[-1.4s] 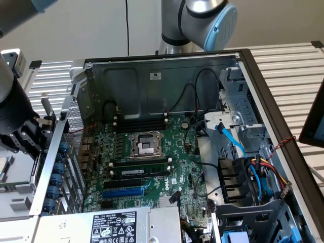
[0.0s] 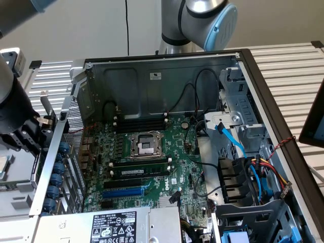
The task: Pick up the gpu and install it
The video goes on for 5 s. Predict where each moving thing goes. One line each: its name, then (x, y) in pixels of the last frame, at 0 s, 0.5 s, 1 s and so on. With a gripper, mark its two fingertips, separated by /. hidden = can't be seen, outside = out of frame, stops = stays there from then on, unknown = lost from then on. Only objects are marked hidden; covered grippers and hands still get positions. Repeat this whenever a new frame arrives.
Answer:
green graphics card with black fan: (43, 147) (41, 141) (39, 135) (37, 129) (33, 119) (29, 108) (26, 98) (22, 87) (25, 76) (28, 65) (32, 56)
gripper: (40, 172)/(31, 173) (38, 168)/(29, 168) (34, 159)/(25, 160) (29, 149)/(20, 150) (24, 139)/(15, 140) (19, 128)/(9, 129) (13, 117)/(3, 118) (9, 105)/outside (9, 92)/outside (16, 77)/(5, 79) (23, 68)/(12, 70)

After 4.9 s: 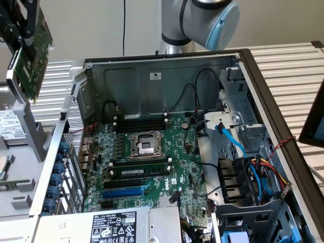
green graphics card with black fan: (31, 56) (36, 53) (40, 50) (45, 48) (48, 48) (56, 48) (67, 48) (79, 48) (91, 49) (103, 50) (115, 51)
gripper: (21, 70)/(10, 71) (27, 63)/(16, 65) (31, 60)/(19, 61) (39, 58)/(28, 59) (43, 58)/(31, 59) (52, 57)/(40, 58) (66, 56)/(55, 57) (81, 55)/(70, 55) (97, 54)/(85, 55) (112, 54)/(100, 54) (126, 53)/(114, 54)

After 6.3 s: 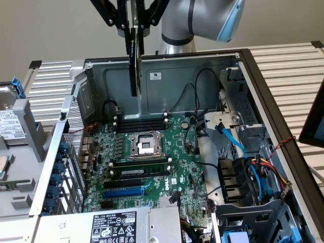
green graphics card with black fan: (136, 54) (141, 56) (147, 58) (152, 61) (155, 63) (157, 65) (159, 68) (161, 69) (162, 70) (161, 71) (160, 72)
gripper: (151, 56)/(139, 56) (158, 56)/(145, 57) (161, 58)/(149, 59) (170, 59)/(158, 59) (179, 64)/(167, 65) (179, 65)/(167, 66) (180, 67)/(168, 68) (184, 68)/(173, 68) (183, 69)/(172, 70) (182, 71)/(170, 72) (181, 72)/(169, 73)

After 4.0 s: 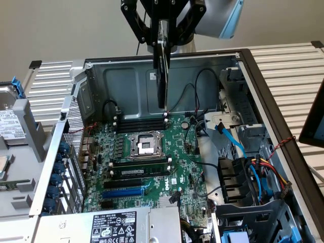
green graphics card with black fan: (162, 70) (161, 71) (160, 72) (158, 74) (157, 75) (156, 75) (154, 75) (153, 76) (152, 76) stops
gripper: (183, 69)/(172, 70) (182, 71)/(170, 72) (181, 72)/(169, 73) (180, 73)/(168, 75) (178, 74)/(167, 76) (177, 74)/(166, 77) (175, 75)/(165, 78) (174, 76)/(164, 79) (172, 76)/(164, 80) (171, 77)/(163, 81) (170, 78)/(163, 82)

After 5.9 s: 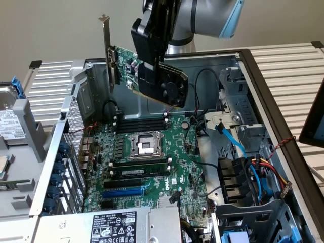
green graphics card with black fan: (149, 78) (149, 79) (150, 80) (150, 81) (151, 82) (151, 83) (150, 83) (147, 83) (144, 83) (139, 84) (135, 86)
gripper: (171, 79)/(165, 84) (174, 80)/(169, 85) (176, 80)/(172, 85) (177, 80)/(175, 86) (178, 81)/(176, 86) (177, 81)/(177, 86) (177, 81)/(176, 86) (173, 81)/(173, 86) (170, 82)/(169, 87) (164, 83)/(163, 88) (159, 84)/(158, 90)

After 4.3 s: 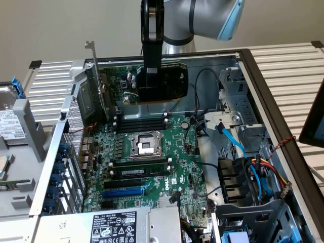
green graphics card with black fan: (141, 84) (137, 85) (135, 88) (133, 91) (132, 93) (129, 94) (126, 95) (124, 99) (122, 102) (120, 105) (118, 109)
gripper: (167, 82)/(166, 88) (160, 84)/(159, 89) (157, 86)/(156, 92) (157, 91)/(156, 96) (156, 91)/(155, 97) (152, 92)/(151, 98) (147, 93)/(146, 98) (140, 95)/(139, 100) (137, 97)/(136, 102) (137, 102)/(136, 108) (138, 109)/(137, 114)

